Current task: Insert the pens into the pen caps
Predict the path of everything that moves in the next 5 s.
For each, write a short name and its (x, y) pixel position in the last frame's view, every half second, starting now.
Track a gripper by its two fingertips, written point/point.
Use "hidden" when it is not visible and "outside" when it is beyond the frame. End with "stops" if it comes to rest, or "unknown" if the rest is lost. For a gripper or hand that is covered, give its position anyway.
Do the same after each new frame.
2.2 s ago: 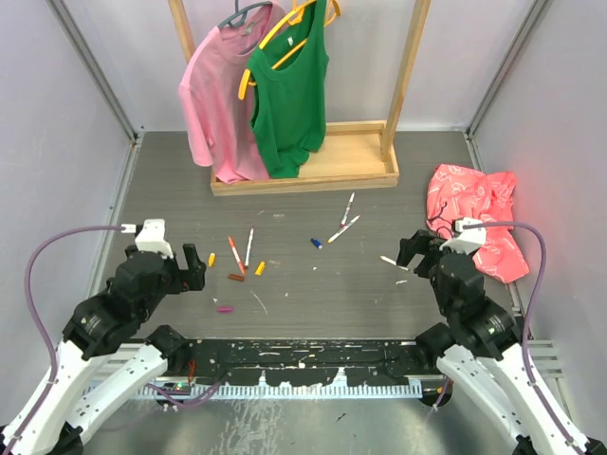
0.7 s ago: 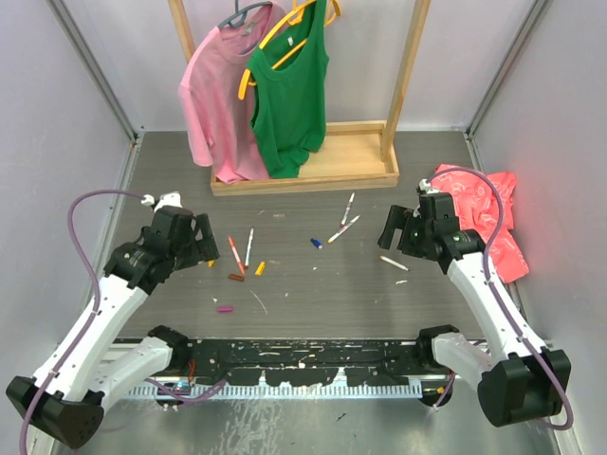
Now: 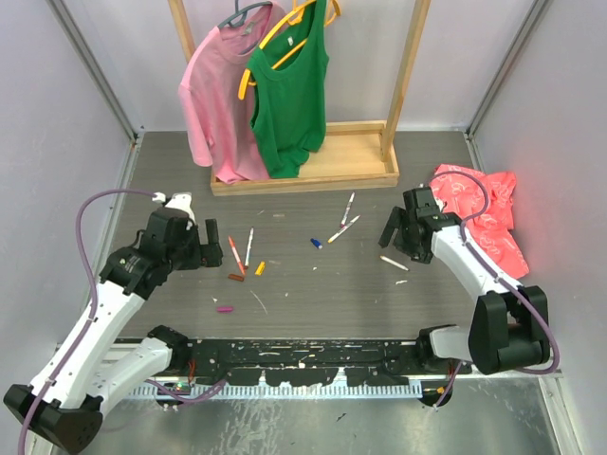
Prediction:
white pen with orange-yellow tip: (394, 263) (394, 263) (394, 263) (394, 263) (394, 258) (393, 252) (375, 246) (330, 266) (321, 277) (319, 280) (318, 281)
robot's right gripper: (385, 246)/(412, 258) (382, 239)/(402, 264) (385, 247)/(399, 274) (385, 248)/(397, 272) (389, 254)/(396, 266) (390, 254)/(393, 257) (372, 247)/(375, 248) (328, 272)/(331, 271) (320, 286)/(328, 284) (315, 278)/(324, 275) (315, 275)/(319, 274)

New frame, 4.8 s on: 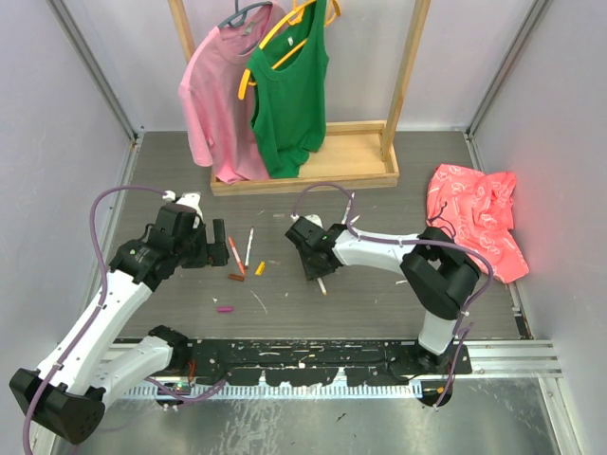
white pen with orange-yellow tip: (319, 281) (316, 279) (308, 265) (312, 232) (330, 223) (330, 237) (282, 251) (274, 244) (271, 246) (266, 250) (246, 254)
robot's left gripper: (191, 256)/(226, 254) (191, 256)/(226, 254) (198, 253)/(231, 251) (213, 244)/(242, 244) (227, 239)/(254, 237) (257, 244)/(283, 249) (263, 246)/(283, 252) (266, 250)/(279, 254) (271, 251)/(278, 253) (272, 252)/(274, 252) (250, 259)/(253, 259)
robot's right gripper: (314, 276)/(321, 273) (317, 275)/(317, 274) (308, 256)/(309, 256) (305, 219)/(305, 219) (350, 209)/(350, 209) (331, 228)/(332, 228) (285, 240)/(285, 240) (276, 236)/(276, 236) (271, 239)/(271, 239) (271, 241)/(275, 241) (289, 239)/(308, 236)

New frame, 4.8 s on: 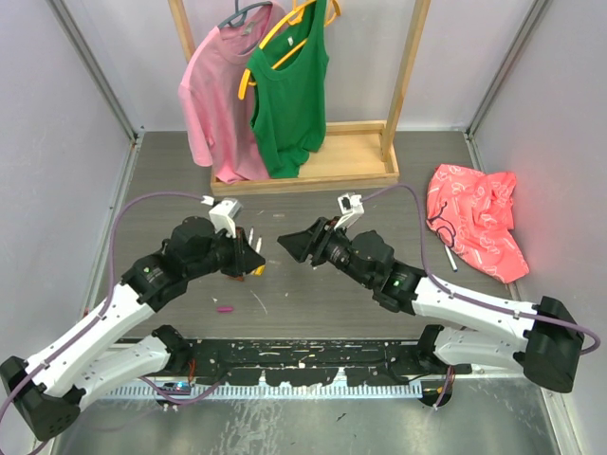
white pen with orange-yellow tip: (257, 254) (221, 253) (177, 253) (163, 262) (152, 270) stops
robot's left gripper: (260, 258)/(262, 259) (227, 256)/(229, 256) (181, 254)/(185, 254) (171, 262)/(174, 262) (156, 270)/(159, 269) stops
robot's right gripper: (280, 238)/(291, 236) (311, 240)/(334, 239) (299, 245)/(323, 243) (254, 242)/(275, 240) (215, 252)/(233, 250) (205, 252)/(222, 250) (204, 255)/(220, 253) (206, 257)/(216, 255) (211, 259)/(220, 257) stops

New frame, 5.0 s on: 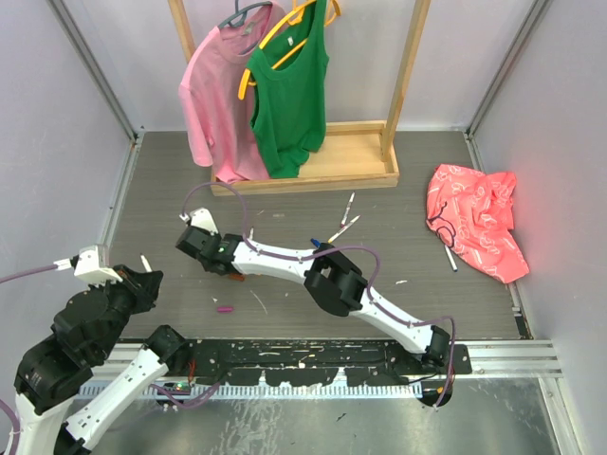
white pen with orange-yellow tip: (150, 271) (147, 272) (175, 262) (222, 259) (234, 257) (228, 256) (225, 256) (223, 256) stops
robot's left gripper: (156, 272)/(159, 271) (154, 272)/(157, 272) (178, 264)/(181, 264) (229, 262)/(232, 262) (238, 261)/(241, 262) (229, 262)/(232, 263) (227, 261)/(230, 262) (225, 261)/(227, 262) stops
robot's right gripper: (211, 260)/(216, 258) (213, 258)/(217, 256) (254, 257)/(259, 255) (315, 282)/(320, 281) (338, 292)/(343, 292) (339, 298)/(344, 297) (332, 298)/(341, 297) stops

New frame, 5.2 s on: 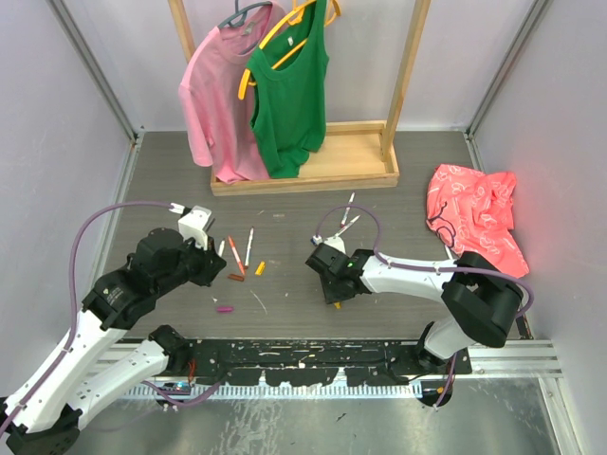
white pen with orange-yellow tip: (219, 255) (219, 255) (219, 255) (222, 255) (218, 253) (216, 252) (227, 249) (240, 244) (253, 236) (254, 231) (254, 229)
yellow pen cap: (336, 302) (337, 303) (338, 303) hidden (356, 252) (353, 251) (335, 250) (318, 240) (299, 215) (289, 199) (284, 196)
robot's left gripper: (221, 260)/(224, 261) (221, 260)/(224, 261) (221, 260)/(224, 261) (225, 261)/(228, 262) (223, 258)/(225, 259) (221, 257)/(224, 257) (232, 257)/(235, 257) (241, 247)/(244, 248) (261, 240)/(263, 241) (256, 232)/(258, 232) (262, 232)/(264, 234)
robot's right gripper: (332, 300)/(340, 298) (336, 303)/(344, 301) (336, 303)/(341, 301) (344, 280)/(349, 279) (351, 253)/(356, 253) (351, 251)/(355, 251) (331, 257)/(336, 257) (315, 238)/(318, 237) (297, 210)/(300, 210) (287, 193)/(290, 191) (280, 194)/(282, 191)

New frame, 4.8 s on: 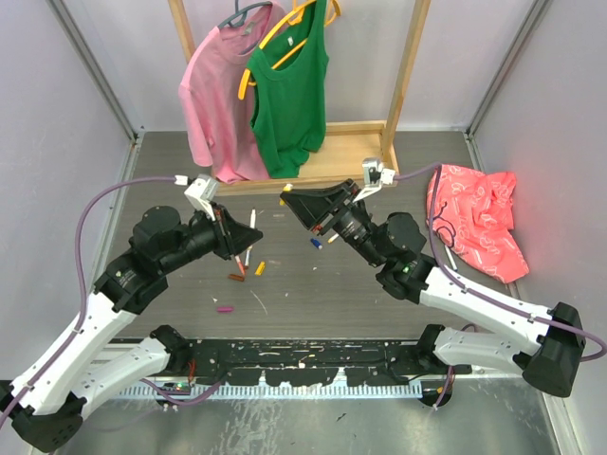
white pen with orange-yellow tip: (252, 227) (257, 233) (261, 239) (262, 238) stops
yellow pen cap: (285, 194) (281, 199) (277, 205) (273, 208) (270, 210) (270, 214) stops
robot's left gripper: (258, 231)/(260, 232) (269, 240)/(270, 242) stops
robot's right gripper: (283, 192)/(285, 190) (275, 202)/(277, 198) (274, 204)/(275, 199) (271, 207)/(272, 203) (268, 209)/(269, 205) (268, 213)/(268, 209) (269, 218)/(269, 214) (270, 222)/(270, 217) (272, 222)/(275, 210) (262, 208)/(269, 194) (260, 206)/(263, 200)

